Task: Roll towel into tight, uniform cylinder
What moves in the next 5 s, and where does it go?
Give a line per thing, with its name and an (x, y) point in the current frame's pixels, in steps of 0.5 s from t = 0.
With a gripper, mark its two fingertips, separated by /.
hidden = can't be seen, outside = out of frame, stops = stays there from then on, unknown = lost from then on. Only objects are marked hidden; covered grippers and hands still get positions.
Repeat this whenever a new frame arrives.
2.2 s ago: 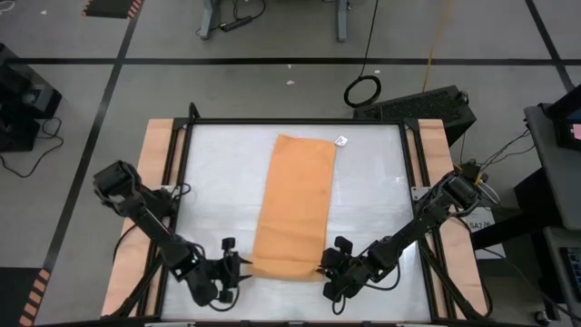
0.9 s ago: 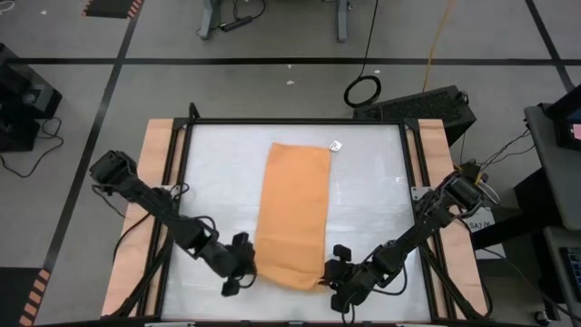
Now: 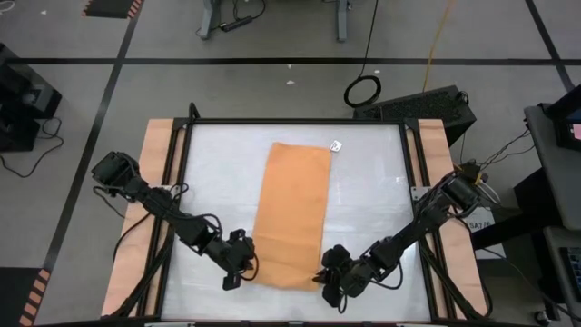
robot's left gripper: (253, 267)/(253, 268) (250, 259)/(250, 260) (249, 257)/(249, 257) (250, 255)/(250, 255) (250, 255)/(250, 255) (250, 251)/(251, 258) (247, 256)/(245, 268) (248, 269)/(244, 283) (250, 258)/(247, 272) (251, 258)/(250, 263) (251, 261)/(251, 262)
robot's right gripper: (314, 279)/(314, 278) (313, 274)/(314, 272) (314, 275)/(317, 264) (308, 292)/(309, 275) (305, 286)/(307, 269) (304, 286)/(308, 267) (305, 287)/(308, 267) (305, 287)/(308, 267) (305, 287)/(308, 268) (305, 287)/(306, 272) (304, 287)/(305, 276)

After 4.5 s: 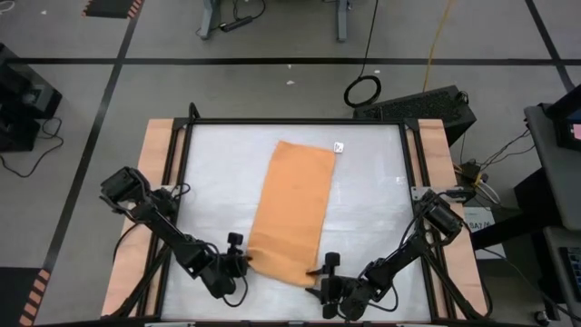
orange towel: (293, 212) (293, 212) (293, 213) (290, 215) (284, 215) (284, 208) (285, 204) stops
robot's left gripper: (251, 258)/(250, 263) (251, 261)/(251, 262) (251, 261)/(251, 262) (250, 265)/(250, 267) (250, 268)/(250, 269) (252, 251)/(252, 252) (254, 243)/(254, 244) (252, 241)/(253, 242) (252, 241)/(253, 242) (252, 251)/(253, 252) (247, 240)/(247, 241)
robot's right gripper: (305, 287)/(306, 272) (304, 287)/(305, 276) (305, 290)/(306, 277) (305, 283)/(305, 283) (306, 277)/(306, 277) (305, 263)/(305, 263) (318, 256)/(320, 247) (319, 260)/(320, 252) (315, 259)/(315, 254) (309, 246)/(309, 246) (309, 242)/(309, 241)

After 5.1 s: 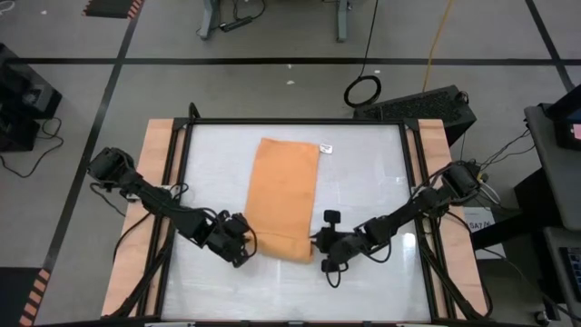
robot's left gripper: (247, 239)/(248, 240) (246, 237)/(247, 239) (243, 232)/(246, 238) (241, 216)/(244, 223) (234, 212)/(238, 219) (246, 225)/(249, 232) (242, 222)/(245, 228) (246, 223)/(248, 230) (243, 216)/(245, 223) (244, 224)/(245, 232) (238, 242)/(238, 251)
robot's right gripper: (309, 241)/(309, 239) (307, 244)/(309, 236) (302, 245)/(303, 240) (300, 241)/(300, 241) (301, 235)/(301, 233) (301, 233)/(301, 231) (303, 230)/(304, 226) (290, 239)/(291, 233) (291, 236)/(291, 236) (294, 247)/(295, 238) (308, 262)/(308, 248)

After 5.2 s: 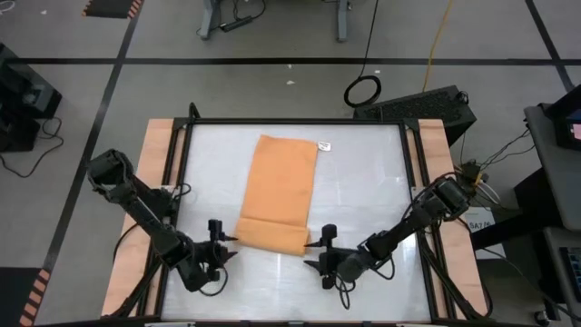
orange towel: (279, 195) (279, 195) (279, 194) (279, 192) (273, 206) (273, 206) (275, 199) (276, 195) stops
robot's left gripper: (238, 240)/(237, 252) (241, 238)/(239, 249) (243, 233)/(243, 242) (243, 236)/(243, 239) (243, 257)/(243, 258) (244, 245)/(244, 246) (244, 230)/(244, 231) (246, 223)/(246, 226) (246, 222)/(246, 225) (247, 221)/(248, 224) (237, 212)/(237, 216)
robot's right gripper: (304, 260)/(304, 246) (302, 260)/(301, 247) (298, 259)/(298, 248) (298, 249)/(298, 246) (299, 260)/(299, 260) (300, 243)/(300, 243) (300, 232)/(300, 232) (299, 227)/(300, 220) (296, 241)/(297, 233) (292, 235)/(294, 227) (292, 237)/(294, 228)

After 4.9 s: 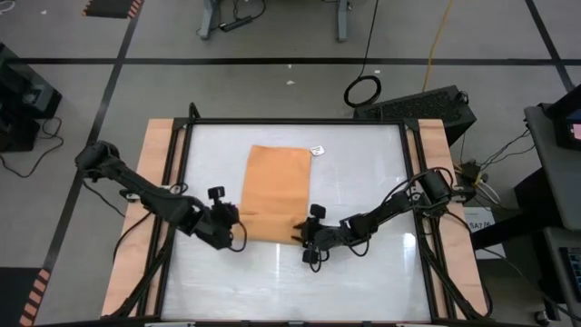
orange towel: (275, 194) (275, 194) (275, 194) (276, 194) (279, 192) (279, 192) (278, 192) (277, 201) (279, 214) (280, 211) (282, 209)
robot's left gripper: (238, 211)/(239, 215) (237, 246)/(236, 251) (241, 230)/(238, 242) (241, 229)/(240, 232) (242, 227)/(242, 229) (243, 228)/(242, 230) (243, 229)/(243, 230) (244, 242)/(244, 244) (242, 252)/(241, 254) (246, 229)/(246, 231) (248, 221)/(249, 223)
robot's right gripper: (292, 237)/(294, 228) (292, 237)/(294, 228) (292, 238)/(293, 230) (292, 238)/(293, 229) (307, 254)/(306, 245) (306, 248)/(304, 237) (303, 238)/(303, 231) (303, 244)/(303, 244) (308, 255)/(308, 255) (307, 241)/(307, 241) (304, 239)/(304, 238)

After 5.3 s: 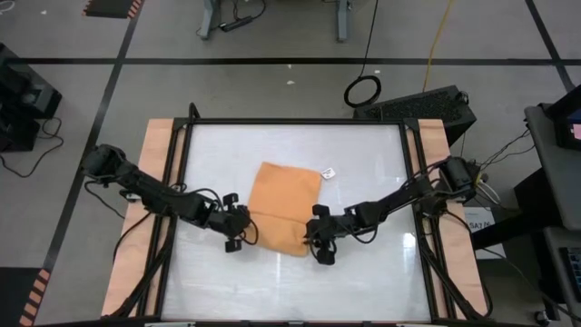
orange towel: (283, 208) (284, 213) (284, 213) (283, 214) (283, 214) (284, 216) (289, 223) (291, 226) (290, 226) (289, 224) (287, 221)
robot's left gripper: (249, 224)/(249, 225) (247, 231)/(247, 233) (247, 232)/(247, 234) (245, 237)/(245, 242) (233, 234)/(235, 244) (234, 230)/(238, 239) (239, 230)/(243, 239) (239, 226)/(243, 236) (258, 226)/(260, 236) (273, 232)/(273, 241) (278, 236)/(280, 244)
robot's right gripper: (304, 243)/(304, 238) (312, 248)/(312, 238) (314, 255)/(316, 244) (313, 262)/(316, 252) (312, 259)/(315, 248) (309, 264)/(310, 257) (306, 279)/(306, 277) (315, 288)/(314, 277) (321, 240)/(323, 229) (313, 216)/(313, 216) (308, 210)/(308, 210)

